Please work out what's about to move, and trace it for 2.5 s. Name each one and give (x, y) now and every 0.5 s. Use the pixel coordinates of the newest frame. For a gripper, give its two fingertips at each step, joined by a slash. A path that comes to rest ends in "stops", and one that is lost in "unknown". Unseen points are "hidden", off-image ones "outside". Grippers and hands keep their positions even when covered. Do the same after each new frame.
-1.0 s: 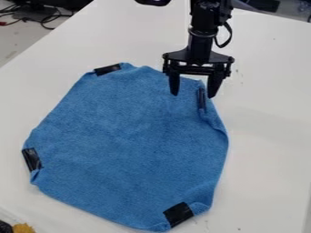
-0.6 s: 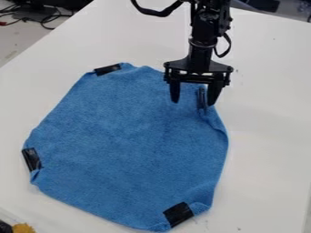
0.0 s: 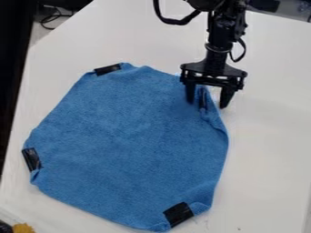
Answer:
robot gripper: (190, 103)/(222, 108) (199, 103)/(216, 105) (204, 95)/(226, 98) (212, 86)/(245, 91) (202, 74)/(239, 81) (158, 78)/(196, 83)

